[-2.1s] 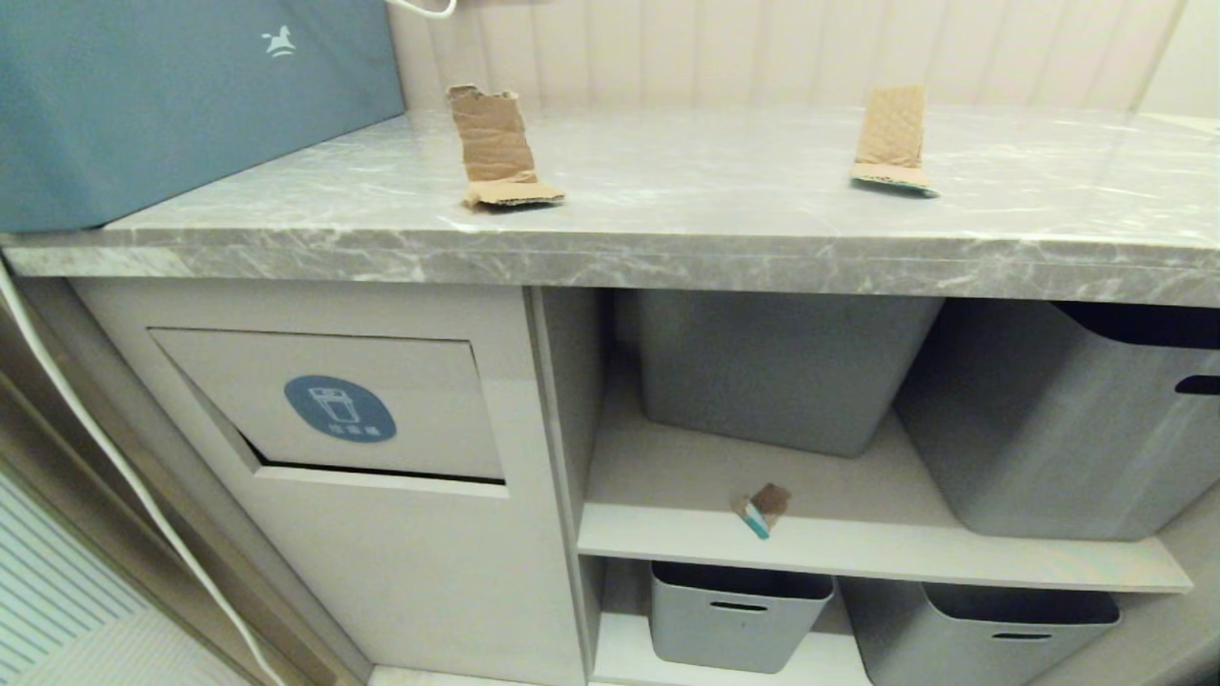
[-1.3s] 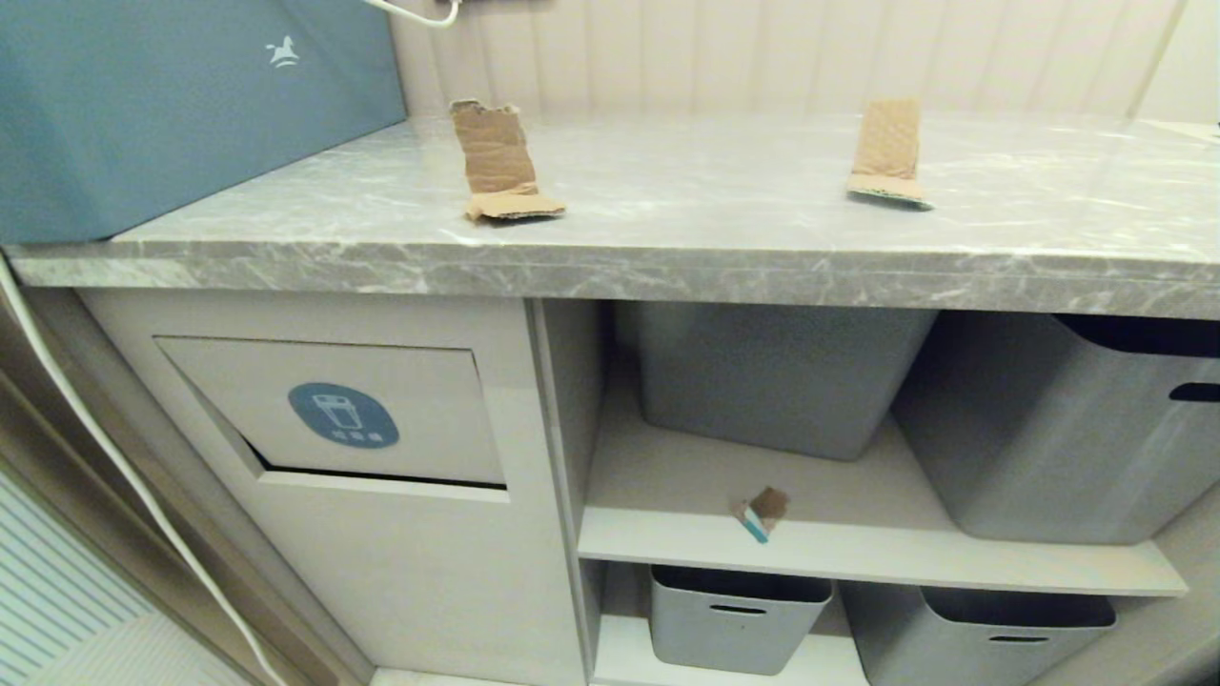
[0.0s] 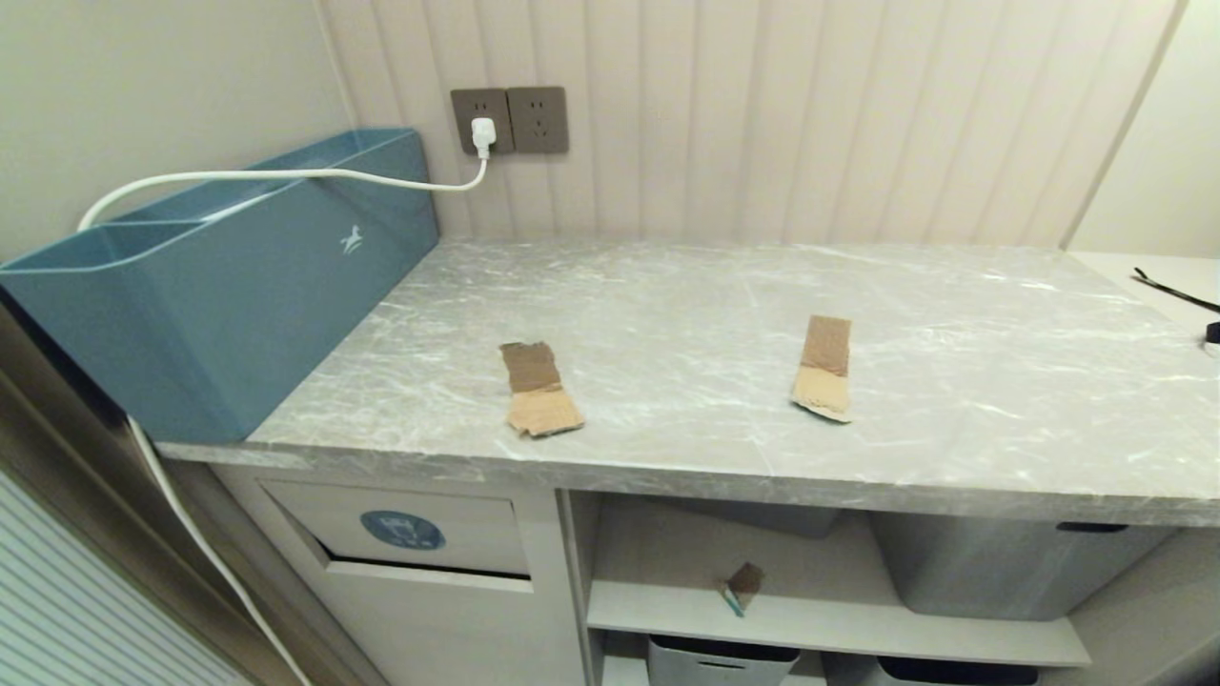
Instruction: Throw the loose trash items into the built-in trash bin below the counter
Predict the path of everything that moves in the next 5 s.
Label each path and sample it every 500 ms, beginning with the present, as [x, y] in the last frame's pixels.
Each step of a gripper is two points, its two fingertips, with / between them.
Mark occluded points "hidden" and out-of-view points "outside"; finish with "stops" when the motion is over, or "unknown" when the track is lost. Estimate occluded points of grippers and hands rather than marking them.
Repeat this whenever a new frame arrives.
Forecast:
torn cardboard scrap: [539, 393] [549, 448] [552, 466] [553, 476] [555, 485] [555, 486] [555, 486] [556, 483] [557, 477] [557, 463] [519, 442]
long folded cardboard strip: [823, 370] [806, 424] [800, 442] [798, 451] [795, 460] stops
trash bin flap with blue label: [398, 526] [417, 559] [423, 571] [426, 576] stops
robot's left gripper: outside outside outside [49, 550]/[52, 551] [335, 478]/[355, 477] [433, 471]/[477, 478] [508, 429]/[561, 442] [529, 441]/[585, 457] [548, 444]/[575, 452] [568, 453]/[569, 454] [553, 413]/[554, 413]

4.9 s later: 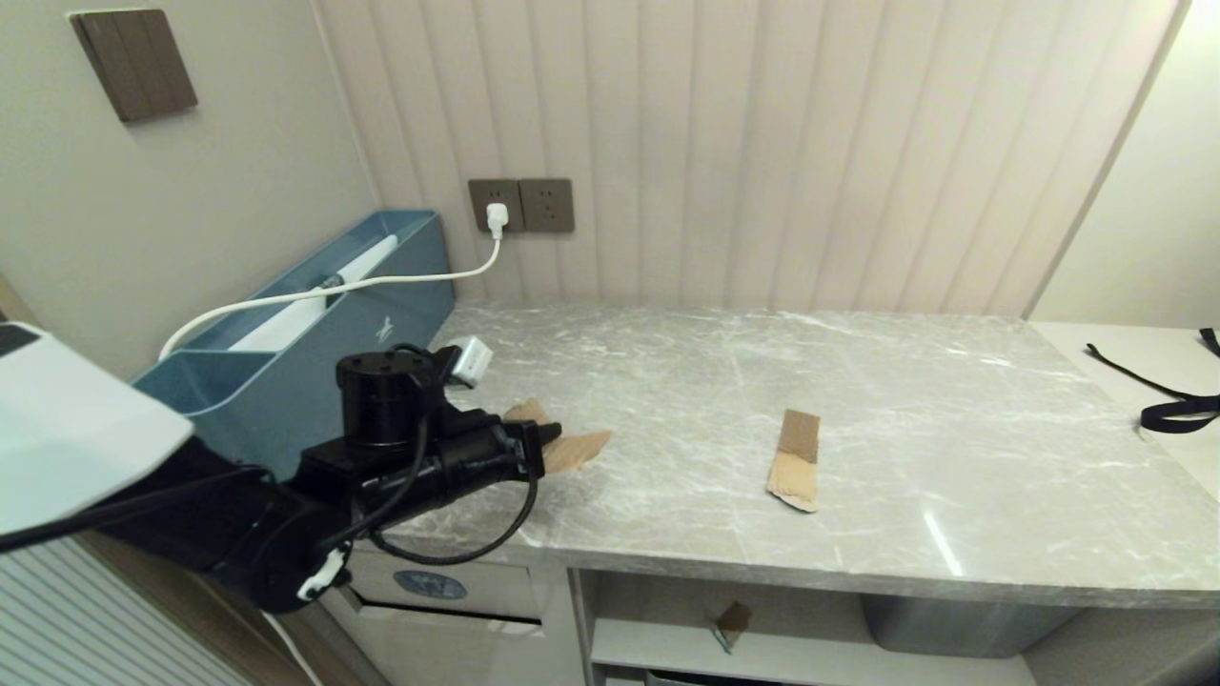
torn cardboard scrap: [553, 438] [299, 464] [187, 593] [158, 665] [160, 680] [189, 660] [229, 648] [268, 610] [305, 540] [322, 487] [351, 452]
long folded cardboard strip: [795, 461] [795, 461] [803, 437] [817, 389] [835, 330] [860, 253] [888, 158] [894, 141] stops
trash bin flap with blue label: [429, 583] [429, 583] [421, 568] [406, 539] [387, 503] [364, 460] [337, 412] [334, 404] [334, 404] [334, 403] [337, 394]
robot's left gripper: [559, 421]/[561, 421] [327, 389]/[329, 389] [166, 554]/[169, 554] [153, 658]/[156, 658] [156, 640]/[159, 640] [200, 616]/[203, 617] [240, 603]/[243, 603] [283, 562]/[286, 562] [314, 506]/[316, 507] [328, 461]/[330, 461] [355, 433]/[357, 433]

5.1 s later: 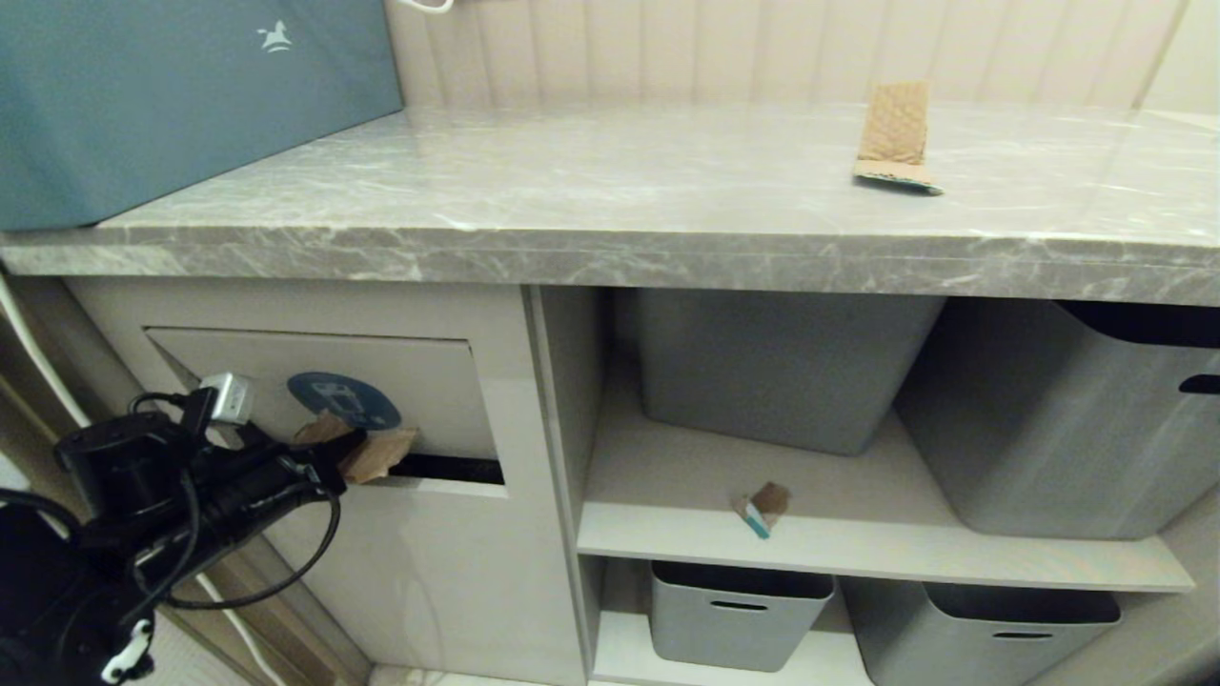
torn cardboard scrap: [355, 448] [382, 438] [410, 438] [423, 448] hidden hidden hidden hidden hidden hidden hidden
long folded cardboard strip: [894, 141] [894, 141] [894, 141] [894, 141] [894, 141] [894, 141] [894, 141] [894, 141] [894, 141] [893, 142] [884, 168]
robot's left gripper: [358, 428]/[360, 428] [373, 404]/[374, 404] [386, 401]/[406, 399] [371, 410]/[419, 405] [306, 449]/[365, 442] [222, 486]/[225, 486] outside outside outside stops

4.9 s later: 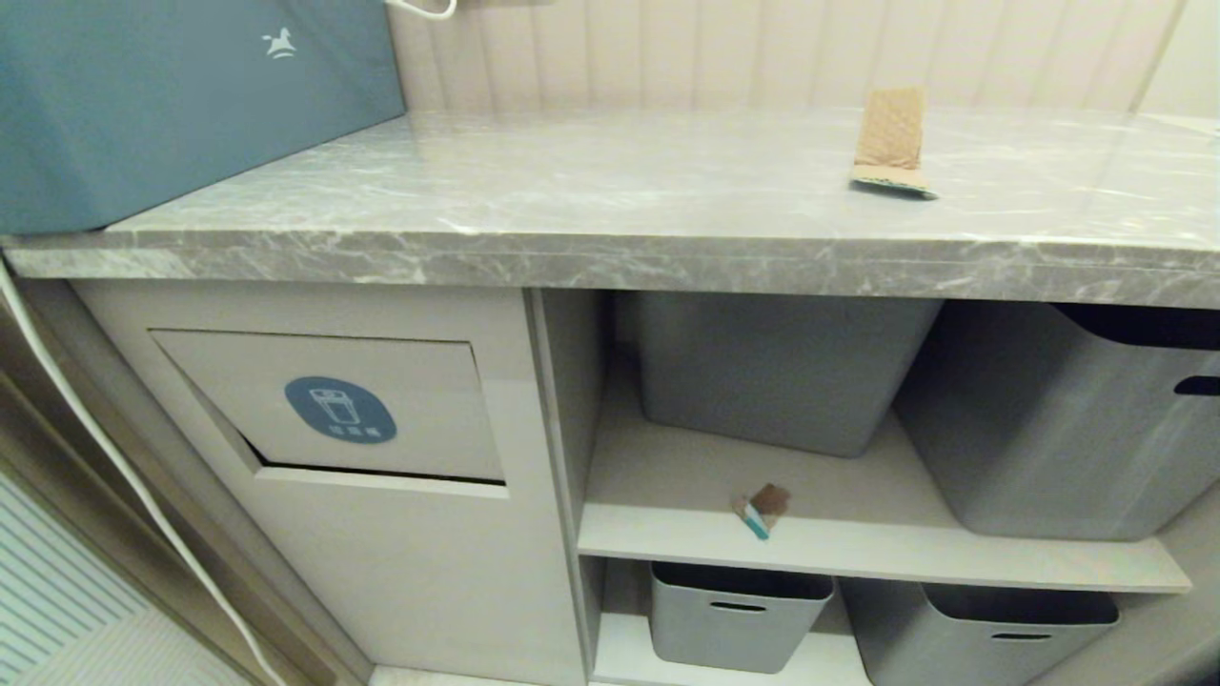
long folded cardboard strip: [890, 145] [866, 231] [843, 308] [820, 379] [810, 414] [808, 419] stops
trash bin flap with blue label: [334, 404] [357, 450] [380, 493] [402, 533] [413, 554] stops
robot's right gripper: outside outside outside outside outside outside [1144, 444]/[1168, 425] [857, 375]/[899, 354] [778, 377]/[824, 356] [781, 388]/[807, 376] [791, 385]/[793, 384]

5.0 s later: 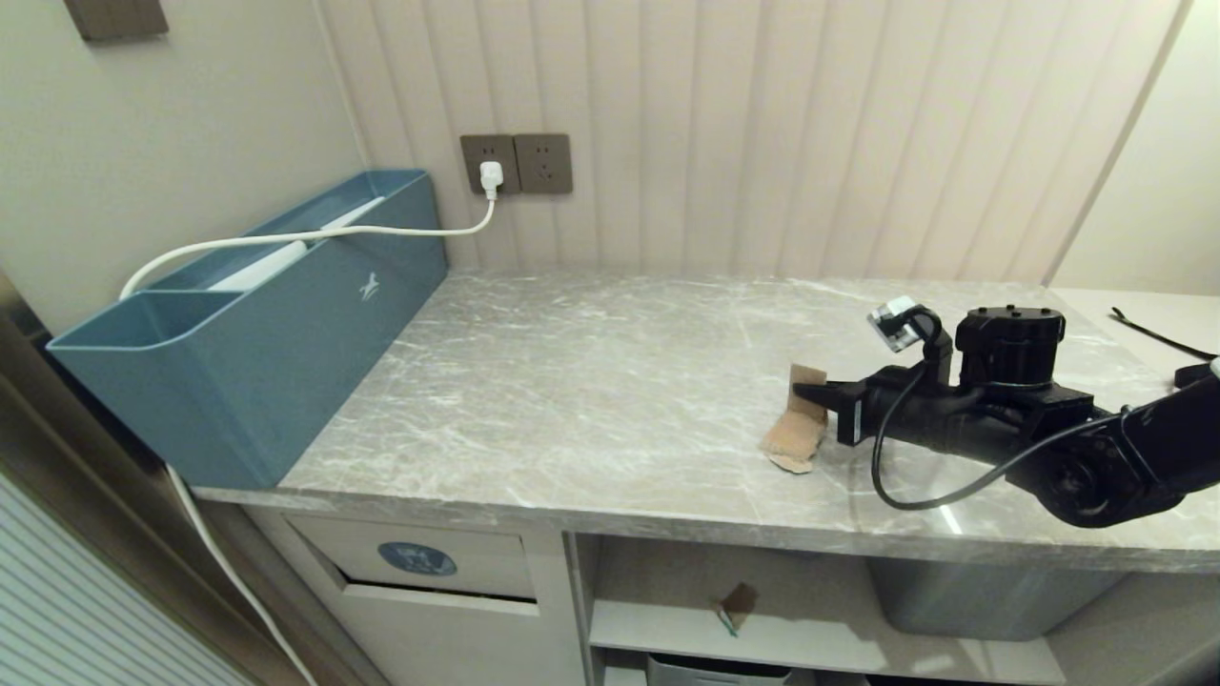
long folded cardboard strip: [799, 421] [775, 394] [740, 443] [743, 435] [721, 390] [670, 384] [648, 395] [637, 402] stops
robot's left gripper: outside outside outside outside outside [229, 481]/[254, 471] [473, 445]/[519, 428] [600, 416]/[661, 392] [639, 421]/[711, 395] [637, 411]/[699, 386] [663, 404]/[669, 401]
robot's right gripper: [791, 385]/[793, 384] [779, 345]/[780, 344] [726, 398]/[728, 398] [775, 420]/[777, 419] [753, 366]/[755, 366] [664, 345]/[666, 345] [647, 349]/[650, 349] [631, 358]/[634, 358] [630, 358]/[633, 358] [636, 356]/[639, 356] [639, 353]/[642, 353]

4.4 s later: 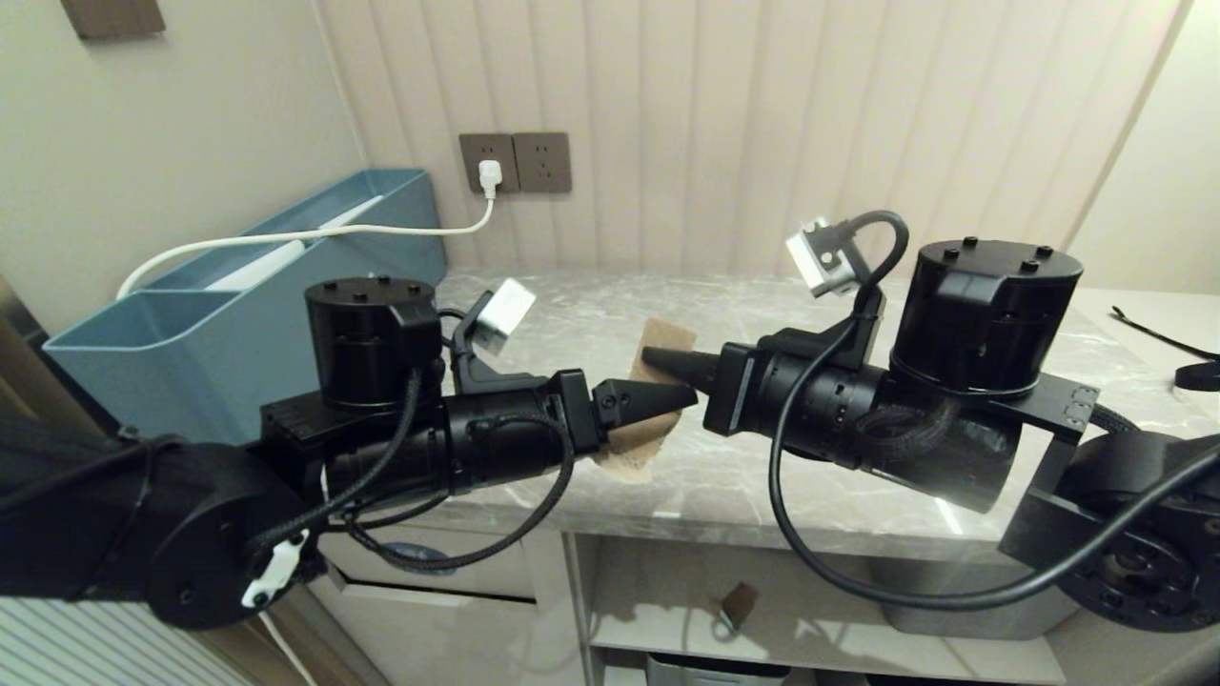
long folded cardboard strip: [644, 400] [640, 402] [635, 404] [603, 390] [462, 310] [254, 294] [53, 414] [53, 564] [60, 676] [72, 676] [98, 676]
trash bin flap with blue label: [416, 556] [416, 556] [416, 556] [416, 556] [416, 556] [416, 556] [416, 556] [416, 556] [416, 556] [403, 532] [382, 494]
robot's left gripper: [634, 415]/[705, 387] [650, 406]/[679, 394] [671, 424]/[673, 423] [624, 375]/[626, 374] [505, 300]/[507, 299] [244, 237]/[247, 236] [12, 404]/[15, 403] [17, 653]/[22, 654] [47, 684]/outside [51, 684]/outside outside
robot's right gripper: [635, 355]/[638, 356] [639, 353]/[641, 353] [636, 347]/[651, 349] [684, 317]/[731, 329] [1029, 314]/[1033, 315] outside outside outside outside outside outside

